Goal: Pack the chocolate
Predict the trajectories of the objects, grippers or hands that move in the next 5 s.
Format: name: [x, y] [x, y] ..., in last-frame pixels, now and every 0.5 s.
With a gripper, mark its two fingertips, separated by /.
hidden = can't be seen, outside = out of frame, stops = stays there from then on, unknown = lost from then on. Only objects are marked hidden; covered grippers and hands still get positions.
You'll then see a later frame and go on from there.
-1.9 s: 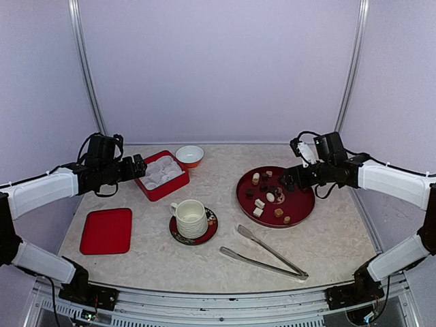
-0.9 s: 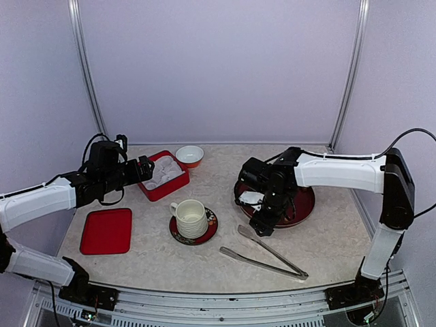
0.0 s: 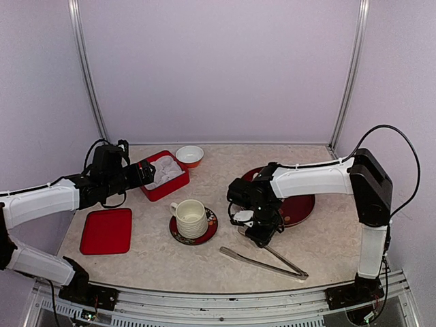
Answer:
metal tongs: [264, 256] [266, 258] [254, 205] [260, 151] [269, 130] [266, 135] [260, 141] [251, 146] [253, 151] [242, 151] [239, 169]
robot's left gripper: [131, 176]/[154, 169] [131, 176]/[154, 169] [131, 168]/[154, 160] [158, 146]/[175, 147] [213, 157]/[226, 174] [238, 164]/[246, 182] [247, 164]/[252, 178] [250, 166]/[253, 173] [249, 172]/[252, 178] [236, 168]/[242, 173] [226, 182]/[234, 188]
robot's right gripper: [260, 247]/[264, 241] [263, 248]/[264, 247] [252, 224]/[253, 223] [260, 140]/[260, 139] [259, 122]/[259, 121] [254, 127]/[253, 127] [246, 133]/[245, 133] [248, 135]/[247, 134] [275, 124]/[268, 123] [310, 121]/[314, 124] [308, 147]/[316, 149]

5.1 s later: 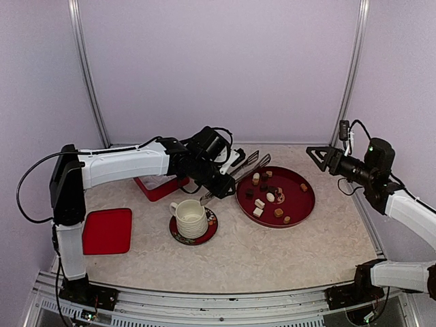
metal tongs: [238, 175] [240, 189] [239, 199] [239, 208] [238, 209] [238, 209] [235, 198] [223, 181] [180, 169] [154, 167] [157, 174]
white rectangular chocolate: [260, 204] [260, 204] [260, 204] [260, 204] [259, 203] [258, 201] [254, 191] [244, 172] [196, 157] [168, 152] [173, 159]
robot's left gripper: [227, 187]/[234, 193] [227, 199]/[236, 207] [225, 206]/[233, 214] [225, 215]/[234, 223] [227, 217]/[234, 224] [227, 217]/[234, 223] [226, 208]/[232, 213] [216, 190]/[223, 194] [176, 176]/[183, 178] [147, 179]/[154, 179] [152, 186]/[159, 186]
robot's right gripper: [308, 149]/[316, 151] [307, 159]/[316, 159] [307, 164]/[316, 163] [307, 165]/[316, 165] [307, 166]/[317, 165] [308, 165]/[318, 164] [308, 165]/[318, 164] [308, 165]/[318, 164] [306, 167]/[316, 167] stops

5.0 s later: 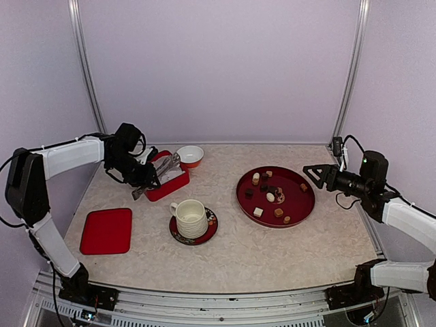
metal tongs: [157, 174] [159, 177] [162, 180] [164, 169] [198, 158] [237, 206] [240, 212] [242, 216] [243, 218] [241, 212] [239, 202]
white rectangular chocolate: [174, 160] [176, 163] [178, 168] hidden hidden hidden hidden hidden hidden hidden hidden
white square chocolate: [258, 212] [258, 212] [258, 212] [258, 212] [258, 212] [258, 212] [258, 212] [258, 212] [257, 212] [257, 203] [257, 189]
robot's left gripper: [153, 186]/[159, 186] [155, 190]/[161, 189] [156, 193]/[164, 193] [156, 182]/[165, 182] [187, 169]/[197, 173] [222, 213]/[232, 221] [229, 224]/[240, 232] [228, 227]/[238, 235] [231, 228]/[239, 235] [230, 228]/[236, 234] [230, 211]/[236, 216]
robot's right gripper: [304, 168]/[313, 168] [304, 168]/[313, 168] [305, 168]/[314, 168] [305, 168]/[314, 168] [306, 169]/[315, 168] [309, 169]/[319, 169] [311, 172]/[321, 170] stops

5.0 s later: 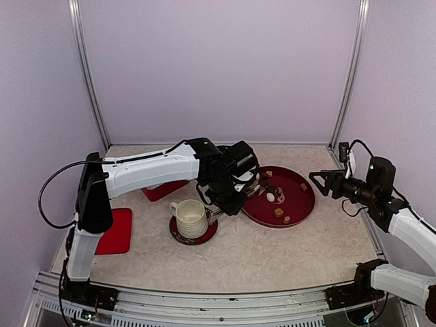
metal tongs: [238, 201] [195, 167] [151, 179] [149, 183] [150, 181] [159, 175] [202, 160] [239, 193] [250, 202] [251, 207] [247, 209]
white square chocolate: [257, 188] [210, 151] [164, 163] [161, 169] hidden hidden hidden hidden hidden hidden hidden
robot's left gripper: [230, 209]/[236, 214] [188, 181]/[195, 183] [149, 192]/[156, 191] [146, 194]/[153, 194] [147, 200]/[154, 199] [149, 185]/[157, 184] [195, 174]/[204, 176] [231, 204]/[240, 208] [237, 218]/[247, 224] [238, 216]/[248, 222] [232, 223]/[242, 229]
robot's right gripper: [310, 175]/[321, 173] [309, 175]/[320, 174] [306, 176]/[317, 175] [305, 177]/[315, 177] [305, 177]/[315, 177] [305, 177]/[315, 177] [306, 177]/[316, 177] [309, 178]/[320, 179] [312, 179]/[324, 183] [308, 178]/[318, 182] [303, 184]/[309, 187]

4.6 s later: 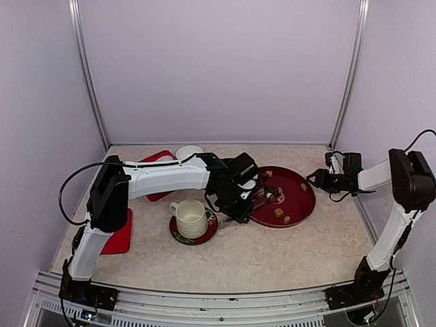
metal tongs: [251, 207] [246, 209] [242, 211] [239, 211] [239, 212] [239, 212] [236, 212] [237, 211] [238, 211] [237, 210] [236, 207]
round dark red tray: [275, 196] [273, 197] [270, 199] [266, 202] stops
white oval chocolate: [270, 197] [268, 198] [264, 199] [259, 200] stops
robot's left gripper: [238, 217]/[247, 222] [232, 223]/[241, 229] [229, 223]/[238, 229] [227, 220]/[236, 226] [227, 222]/[235, 229] [227, 223]/[234, 228] [225, 222]/[231, 227] [224, 220]/[233, 227] [227, 222]/[234, 227] [227, 222]/[233, 227] [226, 217]/[233, 222]
robot's right gripper: [307, 178]/[316, 183] [302, 184]/[307, 187] [299, 192]/[304, 194] [298, 195]/[303, 197] [296, 192]/[304, 196] stops

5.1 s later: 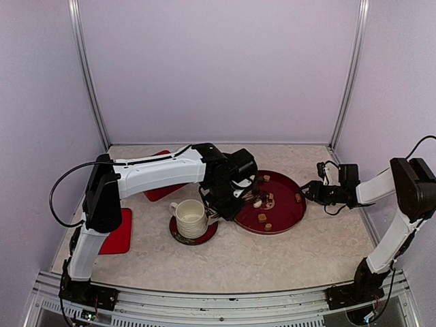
metal tongs: [236, 206] [238, 207] [240, 210] [241, 212] [240, 214] [239, 215] [234, 204] [225, 194] [188, 179] [152, 184] [139, 188]
white oval chocolate: [258, 203] [258, 203] [257, 203] [257, 202] [257, 201] [256, 200] [251, 188] [243, 180] [204, 165] [164, 170] [151, 174]
robot's left gripper: [226, 215]/[233, 220] [225, 216]/[235, 223] [227, 223]/[237, 229] [228, 223]/[236, 228] [228, 224]/[236, 229] [227, 227]/[233, 232] [225, 219]/[231, 223] [219, 205]/[225, 209] [182, 191]/[188, 193] [146, 195]/[152, 196] [135, 199]/[141, 200]

